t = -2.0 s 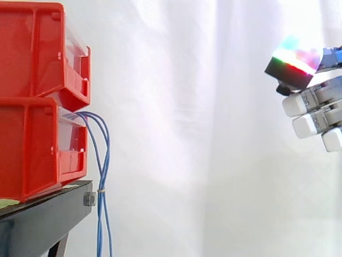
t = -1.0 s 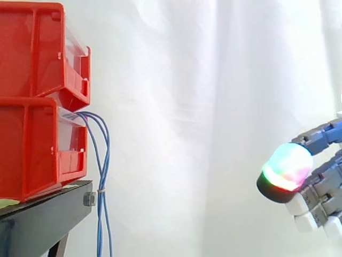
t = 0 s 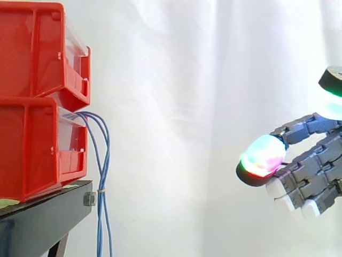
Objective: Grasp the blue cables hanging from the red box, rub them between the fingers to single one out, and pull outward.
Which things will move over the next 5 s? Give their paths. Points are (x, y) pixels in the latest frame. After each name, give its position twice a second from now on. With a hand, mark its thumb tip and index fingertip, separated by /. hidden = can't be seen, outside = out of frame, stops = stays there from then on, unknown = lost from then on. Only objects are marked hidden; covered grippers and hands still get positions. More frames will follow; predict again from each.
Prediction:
blue cable with tape marker: (102, 175) (102, 175) (102, 175) (102, 175) (102, 175) (102, 175) (103, 174) (112, 173) (123, 171) (130, 170) (134, 171)
blue cable: (105, 169) (105, 169) (105, 169) (105, 169) (105, 169) (105, 169) (106, 169) (113, 167) (123, 164) (129, 162) (133, 165)
blue cable: (106, 168) (106, 168) (106, 168) (106, 168) (106, 168) (106, 168) (107, 167) (115, 166) (125, 162) (131, 160) (136, 163)
five-fingered robot hand: (332, 103)/(256, 162) (303, 133)/(234, 186) (263, 169)/(202, 211) (200, 215)/(146, 239) (154, 249)/(103, 256) (146, 237)/(100, 256) (140, 224)/(99, 256) (141, 228)/(106, 253) (144, 193)/(110, 219) (142, 167)/(112, 195) (145, 171)/(119, 197)

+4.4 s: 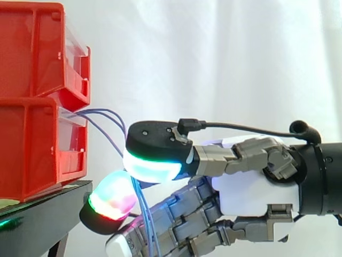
blue cable with tape marker: (130, 170) (133, 171) (152, 168) (173, 156) (173, 137) (172, 129) (173, 147) (176, 164) (172, 154) (171, 148) (173, 148)
blue cable: (128, 162) (133, 165) (151, 164) (171, 152) (170, 131) (169, 123) (166, 140) (166, 155) (161, 143) (160, 140) (160, 139)
blue cable: (130, 160) (135, 162) (151, 162) (170, 150) (171, 127) (169, 122) (168, 140) (168, 154) (168, 146) (167, 139) (168, 139)
five-fingered robot hand: (142, 166)/(111, 195) (144, 171)/(118, 196) (168, 165)/(143, 195) (190, 150)/(170, 182) (181, 124)/(160, 152) (174, 102)/(150, 134) (186, 134)/(161, 161) (198, 166)/(170, 186) (207, 172)/(167, 181) (189, 143)/(161, 166) (198, 162)/(161, 166)

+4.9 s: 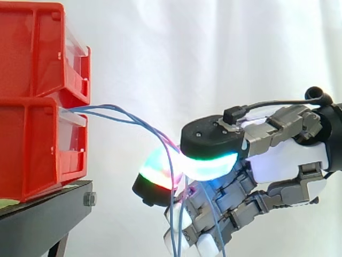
blue cable with tape marker: (173, 148) (175, 148) (176, 153) (177, 158) (180, 163) (184, 164) (184, 164) (184, 163) (184, 162) (186, 159) (189, 153)
blue cable: (160, 139) (161, 140) (162, 143) (162, 146) (161, 149) (162, 149) (161, 147) (160, 146) (159, 145) (159, 144) (161, 142)
blue cable: (168, 139) (168, 140) (169, 145) (172, 151) (175, 157) (176, 157) (176, 156) (177, 155) (177, 154) (177, 150) (179, 144)
five-fingered robot hand: (199, 166)/(161, 166) (197, 148)/(162, 167) (192, 149)/(166, 170) (205, 158)/(182, 184) (215, 164)/(195, 194) (214, 163)/(196, 190) (215, 163)/(196, 189) (216, 162)/(196, 187) (221, 166)/(196, 186) (230, 172)/(195, 184) (209, 138)/(193, 176)

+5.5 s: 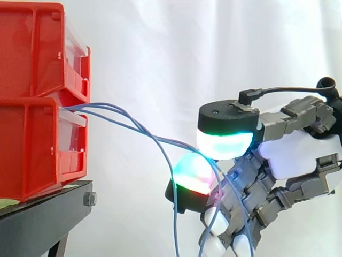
blue cable with tape marker: (190, 149) (188, 148) (189, 148) (190, 148) (193, 148) (193, 148) (193, 147) (194, 151) (202, 143) (212, 132) (219, 124)
blue cable: (156, 141) (157, 142) (164, 142) (170, 140) (168, 139) (168, 139) (168, 139) (170, 141) (179, 136) (188, 128) (193, 123)
blue cable: (180, 142) (179, 142) (179, 143) (179, 143) (179, 138) (180, 138) (180, 137) (183, 140) (189, 134) (196, 125) (201, 118)
five-fingered robot hand: (215, 145)/(193, 170) (219, 149)/(193, 170) (212, 145)/(193, 170) (205, 139)/(193, 169) (210, 135)/(193, 170) (219, 144)/(193, 169) (226, 145)/(193, 168) (231, 155)/(200, 172) (236, 146)/(208, 164) (236, 128)/(214, 150) (231, 114)/(215, 140)

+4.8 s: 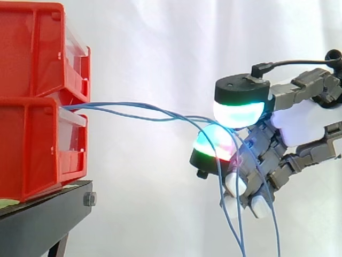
blue cable with tape marker: (218, 124) (220, 124) (206, 140) (203, 146) (215, 146) (230, 146) (228, 146) (239, 128) (226, 97) (218, 94) (210, 92)
blue cable: (193, 123) (192, 122) (176, 134) (170, 138) (173, 138) (178, 138) (153, 147) (137, 152) stops
blue cable: (201, 118) (200, 117) (181, 134) (175, 139) (178, 138) (184, 136) (169, 141) (153, 155) stops
five-fingered robot hand: (231, 114)/(215, 140) (231, 115)/(215, 140) (230, 133)/(216, 153) (231, 140)/(216, 158) (249, 139)/(236, 161) (270, 138)/(260, 164) (289, 141)/(279, 169) (287, 120)/(275, 146) (270, 87)/(254, 111) (265, 86)/(245, 109) (259, 85)/(235, 107)

